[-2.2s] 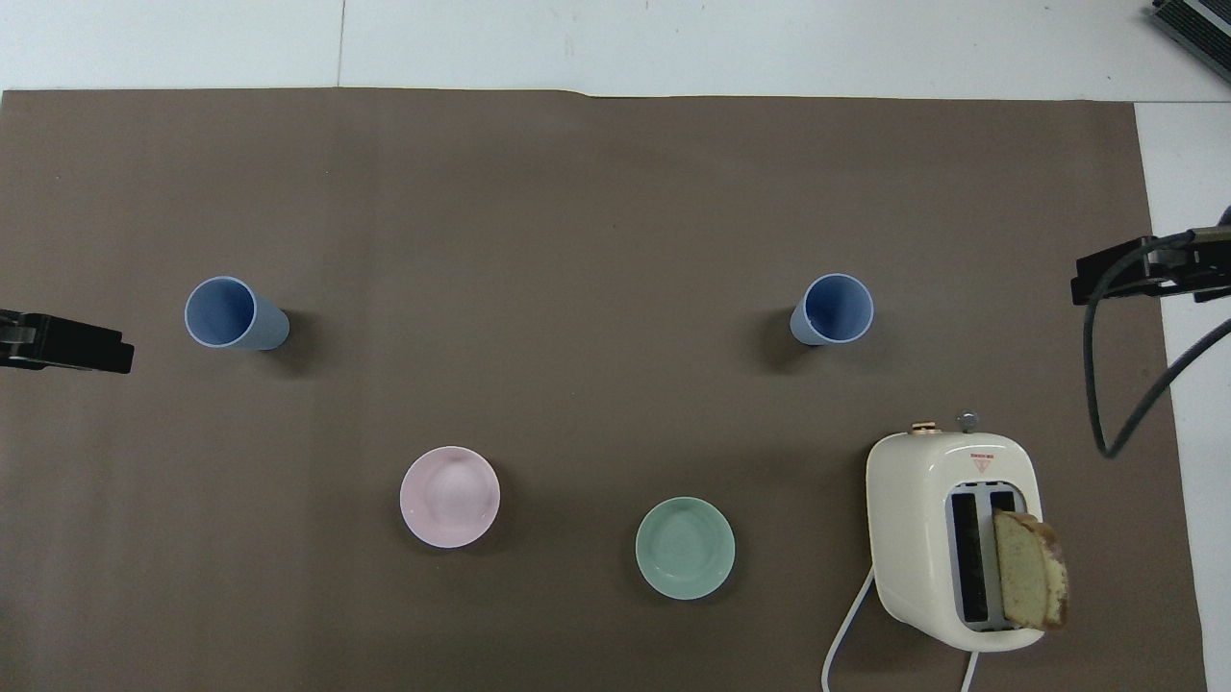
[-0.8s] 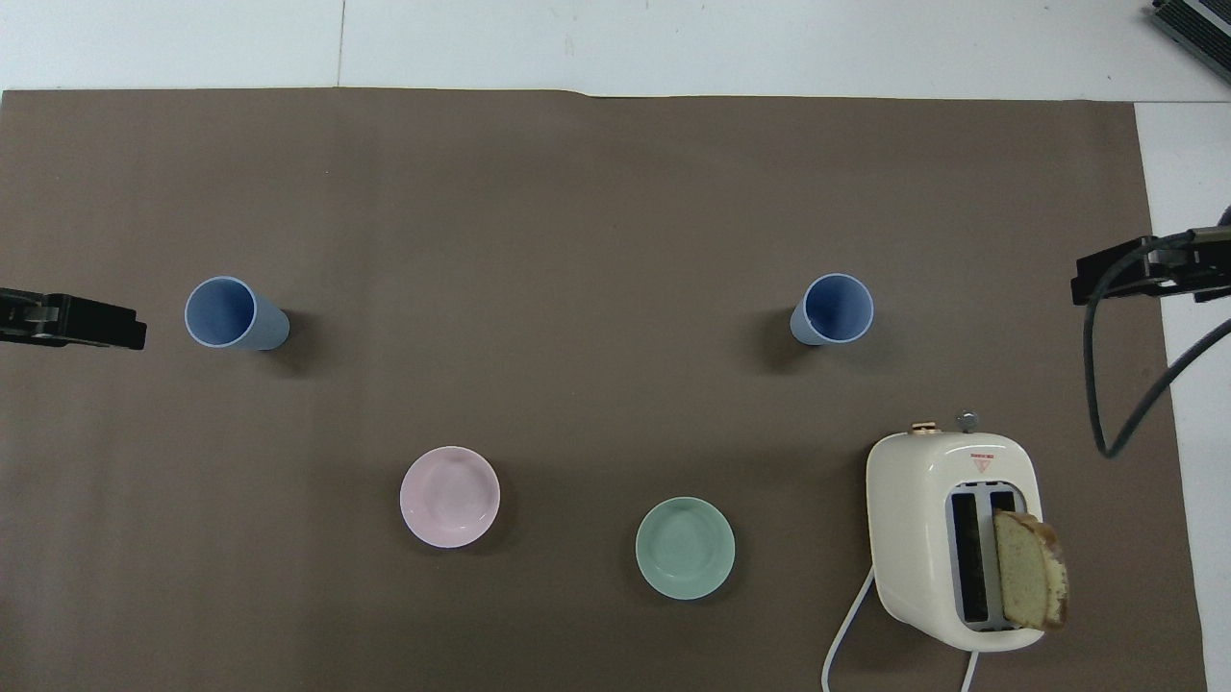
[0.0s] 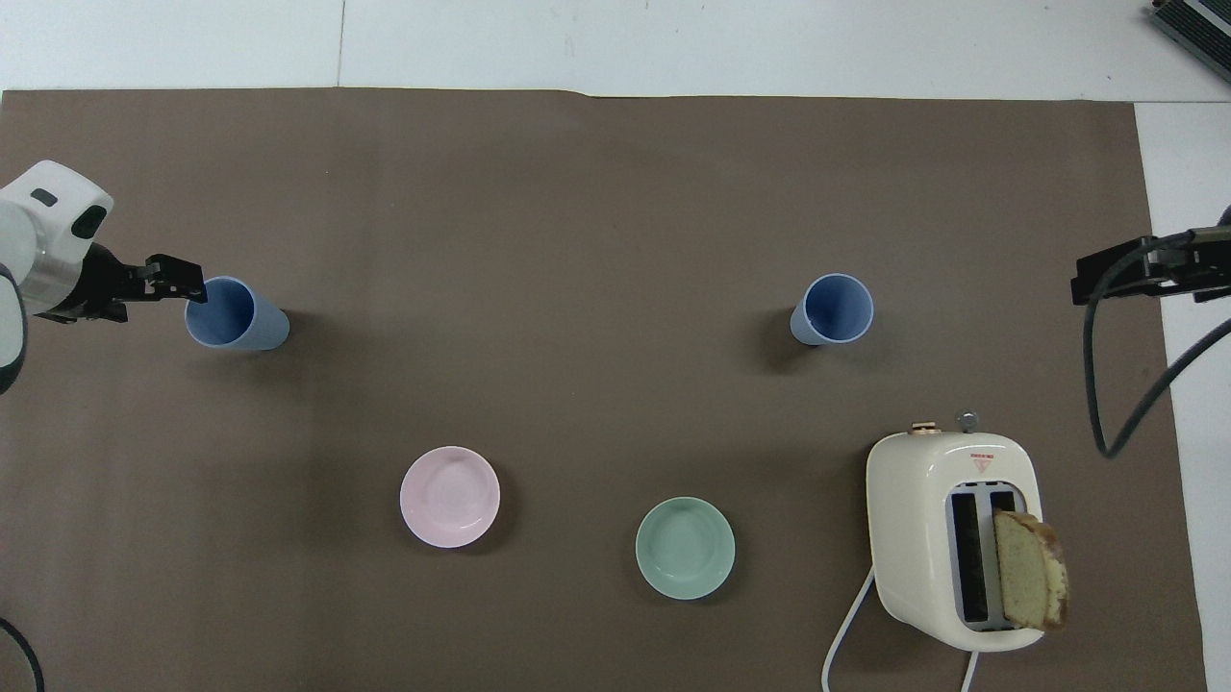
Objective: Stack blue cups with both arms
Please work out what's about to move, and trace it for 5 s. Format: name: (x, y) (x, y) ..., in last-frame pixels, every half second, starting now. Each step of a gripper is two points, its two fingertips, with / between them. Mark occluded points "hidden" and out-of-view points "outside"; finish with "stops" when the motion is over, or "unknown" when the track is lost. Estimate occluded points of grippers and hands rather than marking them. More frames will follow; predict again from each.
blue cup: (235, 313) (235, 313) (235, 313) (268, 293) (392, 267) (512, 289) (551, 309) (561, 317) stops
robot's left gripper: (193, 291)/(116, 310) (210, 306)/(140, 324) (202, 314)/(193, 316) (191, 267)/(188, 269) (354, 276)/(351, 277) (486, 297)/(483, 298) (521, 318)/(518, 319) (529, 328)/(527, 329) (534, 318)/(525, 322) (542, 304)/(482, 328) (416, 290)/(334, 307)
robot's right gripper: (1196, 288)/(1081, 291) (1196, 288)/(1081, 291) (1196, 288)/(1081, 291) (1196, 288)/(1081, 291) (1196, 288)/(1081, 291) (1196, 288)/(1081, 291) (1196, 288)/(1081, 291) (1196, 288)/(1081, 291) (1197, 287)/(1082, 291) (1176, 277)/(1062, 282) (1084, 260)/(987, 263)

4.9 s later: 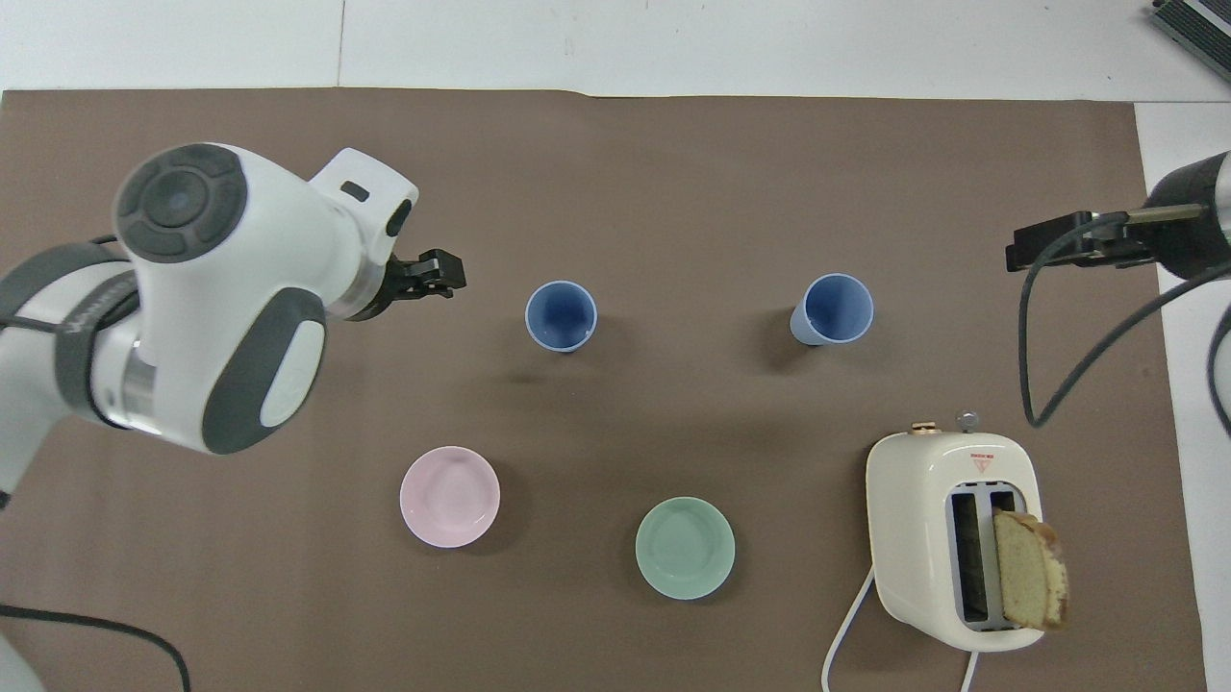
blue cup: (833, 309) (833, 309) (833, 309) (833, 309) (833, 309) (833, 309) (823, 293) (717, 278) (611, 282) (558, 304) (561, 306)
robot's left gripper: (456, 286)/(378, 308) (291, 324)/(199, 318) (205, 344)/(96, 334) (187, 348)/(74, 338) (140, 349)/(23, 346) stops
robot's right gripper: (1118, 255)/(1015, 259) (948, 299)/(872, 302) (941, 320)/(867, 323) (914, 315)/(846, 318) (905, 314)/(842, 316) (876, 316)/(852, 317) (858, 301)/(855, 301) (764, 283)/(760, 282) (647, 292)/(644, 292) (598, 311)/(594, 311) (601, 313)/(597, 313)

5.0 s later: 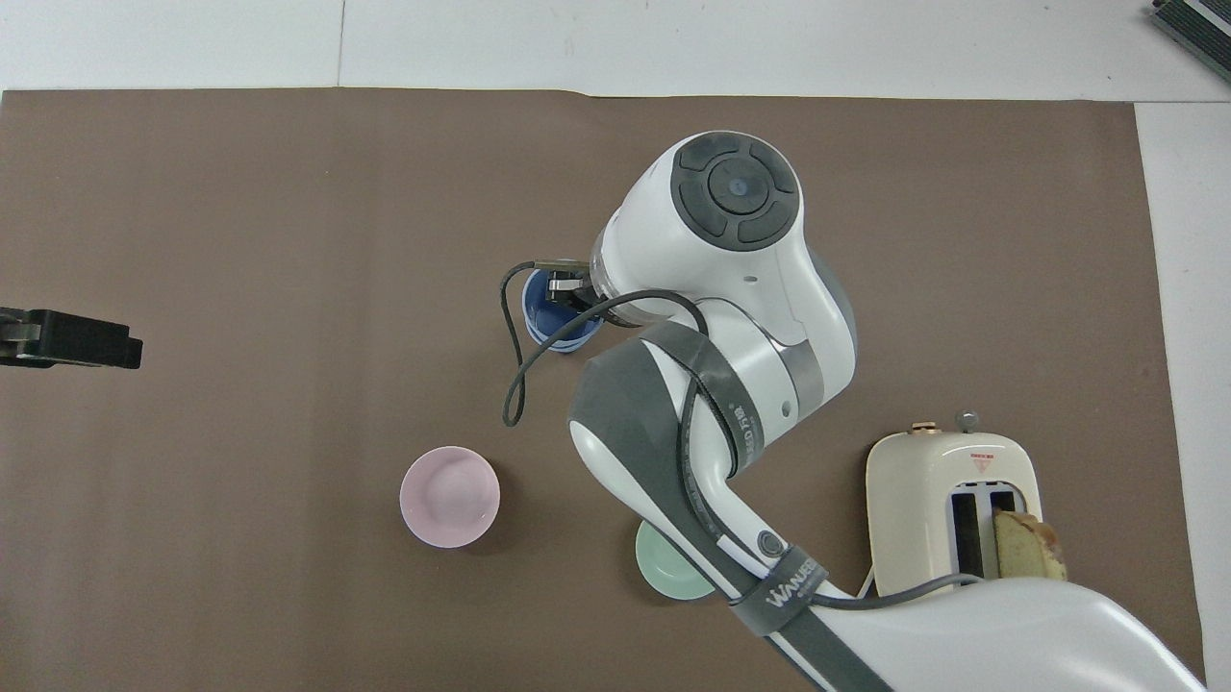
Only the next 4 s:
robot's right gripper: (601, 313)/(598, 313) (600, 309)/(596, 309) (601, 314)/(598, 314) (603, 318)/(600, 318) (619, 319)/(583, 315) (686, 295)/(611, 283) (820, 268)/(736, 256) (1014, 232)/(921, 221) (1212, 252)/(1105, 245)

